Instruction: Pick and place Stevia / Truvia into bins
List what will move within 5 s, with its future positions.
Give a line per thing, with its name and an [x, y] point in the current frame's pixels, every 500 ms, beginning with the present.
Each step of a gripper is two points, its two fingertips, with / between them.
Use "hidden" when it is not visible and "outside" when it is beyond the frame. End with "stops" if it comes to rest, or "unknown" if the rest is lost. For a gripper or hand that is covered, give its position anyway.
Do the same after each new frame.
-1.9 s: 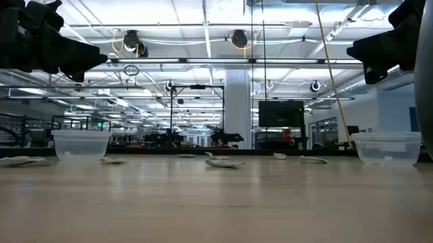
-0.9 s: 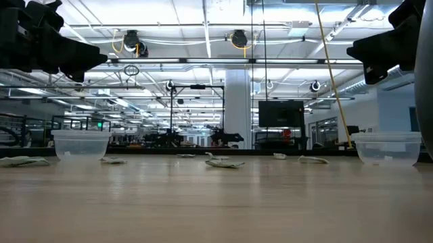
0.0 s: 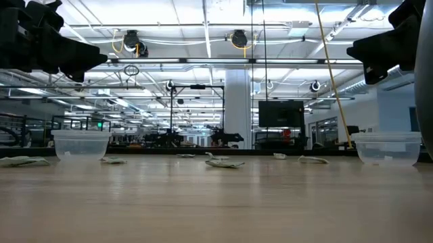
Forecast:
robot's left gripper: [106, 59]/[98, 52] [106, 59]/[98, 52] [106, 59]/[98, 52] [106, 59]/[98, 52] [106, 59]/[98, 52] [106, 59]/[98, 52] [106, 51]/[99, 43] [108, 44]/[102, 34] [108, 34]/[105, 26] [117, 33]/[120, 27] [125, 32]/[132, 32]
robot's right gripper: [354, 49]/[349, 54] [354, 49]/[349, 54] [354, 49]/[349, 54] [354, 49]/[349, 54] [354, 48]/[349, 53] [354, 49]/[349, 54] [354, 49]/[349, 52] [353, 41]/[348, 44] [341, 35]/[339, 38] [306, 30]/[308, 31] [280, 99]/[283, 99]

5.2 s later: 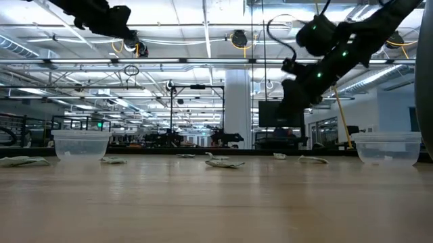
white and green sweetener packet: [279, 156] [279, 156] [278, 157] [278, 156] [280, 149] [301, 124] [370, 125] [388, 148] [387, 157] stops
robot's left gripper: [127, 36]/[134, 37] [127, 40]/[135, 41] [127, 40]/[135, 41] [127, 40]/[135, 41] [127, 40]/[135, 41] [127, 40]/[135, 41] [126, 44]/[133, 44] [126, 45]/[133, 46] [135, 45]/[141, 44] [153, 83]/[158, 83] [174, 110]/[180, 110]
robot's right gripper: [277, 117]/[283, 117] [280, 148]/[286, 147] [284, 160]/[290, 158] [286, 161]/[290, 160] [286, 156]/[286, 156] [306, 118]/[306, 118] [380, 118]/[380, 118] [390, 136]/[390, 136] [381, 130]/[383, 130] [315, 76]/[316, 79] [298, 71]/[300, 72]

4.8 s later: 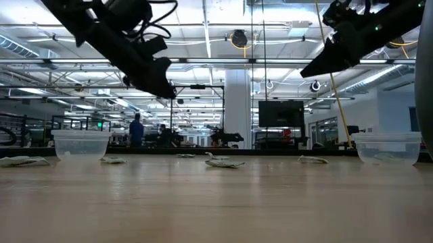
white and green sweetener packet: [185, 156] [185, 156] [185, 156] [185, 156] [181, 155] [171, 151] [128, 104] [76, 137] [74, 146] [73, 152] [74, 155]
robot's left gripper: [170, 97]/[176, 98] [181, 128]/[186, 126] [184, 143]/[188, 143] [187, 153]/[192, 153] [179, 160]/[183, 161] [175, 148]/[176, 148] [128, 104]/[128, 103] [77, 133]/[77, 134] [75, 145]/[77, 146] [82, 143]/[85, 145] [82, 144]/[84, 145]
robot's right gripper: [303, 73]/[304, 74] [291, 60]/[293, 61] [290, 51]/[293, 51] [285, 49]/[288, 50] [279, 58]/[281, 59] stops

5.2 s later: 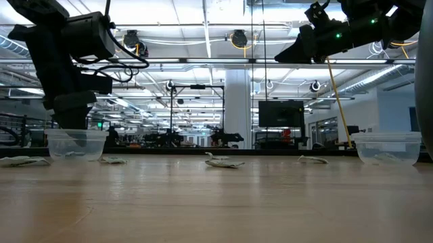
white and green sweetener packet: [113, 161] [113, 161] [113, 161] [113, 161] [113, 161] [113, 161] [120, 160] [122, 122] [84, 133] [76, 148] [75, 152]
robot's left gripper: [82, 144]/[84, 145] [124, 93]/[126, 92] [145, 112]/[145, 111] [128, 145]/[123, 150] [125, 146]/[118, 150] [121, 161]/[114, 167] [120, 158]/[119, 160] [119, 119]/[119, 119] [81, 126]/[80, 127] [76, 135]/[72, 137] [63, 109]/[59, 112]
robot's right gripper: [277, 59]/[280, 60] [277, 59]/[280, 60] [274, 56]/[275, 59] [269, 66]/[271, 68] [269, 68]/[271, 70] [269, 67]/[271, 70] [268, 65]/[270, 67] [268, 62]/[270, 65] [269, 66]/[271, 69] [268, 62]/[270, 65] [268, 62]/[270, 65]

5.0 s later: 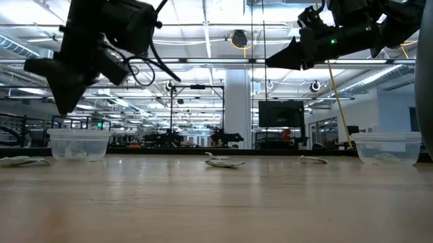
robot's left gripper: [63, 109]/[59, 112] [13, 102]/[4, 103] [21, 105]/[22, 102] [12, 156]/[12, 154] [18, 161]/[18, 160] [12, 159]/[11, 157] [23, 154]/[24, 151] [18, 163]/[18, 160] [23, 156]/[25, 151] [28, 158]/[32, 153] [36, 158]/[40, 153]

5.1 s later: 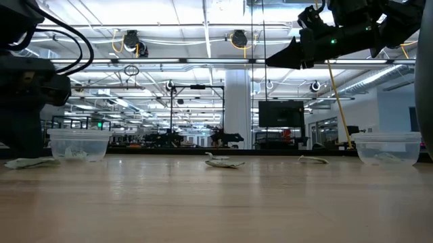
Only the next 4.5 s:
white and green sweetener packet: [76, 155] [76, 155] [85, 155] stops
white and green sweetener packet: [75, 152] [75, 152] [83, 153] [87, 153] stops
white and green sweetener packet: [31, 163] [35, 163] [54, 147] [93, 95] [91, 133] [91, 148] stops
clear plastic bin: [79, 145] [79, 145] [88, 145] stops
robot's left gripper: [36, 158]/[40, 153] [35, 169]/[37, 165] [61, 147]/[61, 147] [99, 86]/[99, 86] [93, 130]/[93, 130] [99, 132]/[100, 133] [146, 80]/[147, 80] [159, 65]/[161, 65] stops
robot's right gripper: [267, 62]/[269, 64] [267, 61]/[269, 64] [267, 59]/[269, 61] [267, 57]/[269, 60] [267, 58]/[269, 61] [264, 72]/[266, 73] [245, 106]/[247, 108] [216, 140]/[221, 138] [213, 150]/[220, 148] [221, 168]/[226, 165]

